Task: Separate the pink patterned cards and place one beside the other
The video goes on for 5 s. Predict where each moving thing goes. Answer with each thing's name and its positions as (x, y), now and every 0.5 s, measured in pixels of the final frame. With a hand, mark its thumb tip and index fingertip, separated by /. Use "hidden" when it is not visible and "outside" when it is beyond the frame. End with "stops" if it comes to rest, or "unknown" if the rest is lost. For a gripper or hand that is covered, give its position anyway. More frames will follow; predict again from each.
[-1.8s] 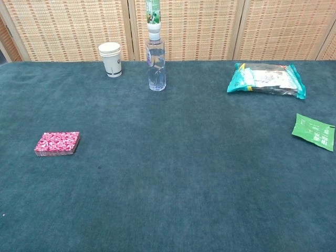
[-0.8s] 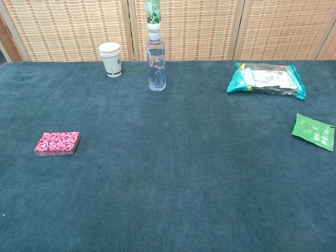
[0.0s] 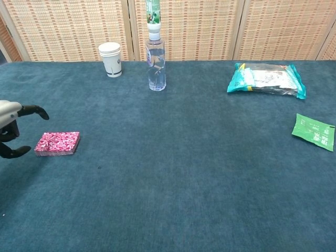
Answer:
pink patterned card stack: (58, 142) (58, 142) (58, 142) (58, 143) (58, 142) (58, 142) (58, 142) (58, 143) (55, 140) (28, 141) (1, 146)
left robot hand: (30, 148)/(48, 119) (53, 152)/(65, 124) (56, 155)/(65, 129) (61, 156)/(69, 134) (60, 155)/(68, 133) (60, 154)/(67, 131) (60, 153)/(67, 131) (60, 153)/(66, 134) (56, 150)/(63, 131) (27, 151)/(34, 131) (0, 155)/(5, 132)

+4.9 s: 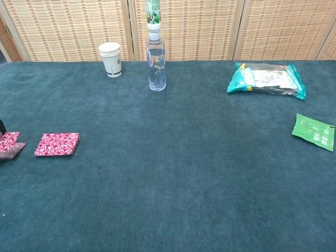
pink patterned card stack: (57, 144) (57, 144) (57, 144) (57, 144) (57, 144) (57, 145) (56, 147) (53, 147) (48, 145) (14, 151) (0, 159)
left robot hand: (0, 153)/(5, 133) (2, 158)/(9, 126) (12, 152)/(27, 118) (47, 156)/(61, 125) (55, 157)/(65, 130) (57, 157)/(66, 134) (56, 158)/(65, 138) (53, 158)/(62, 138) (47, 157)/(57, 135) outside outside

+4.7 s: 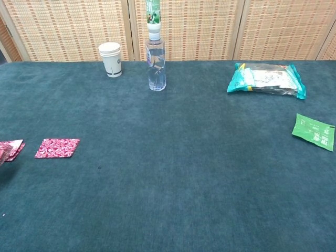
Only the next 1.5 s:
pink patterned card stack: (1, 154) (0, 162) (1, 179) (1, 179)

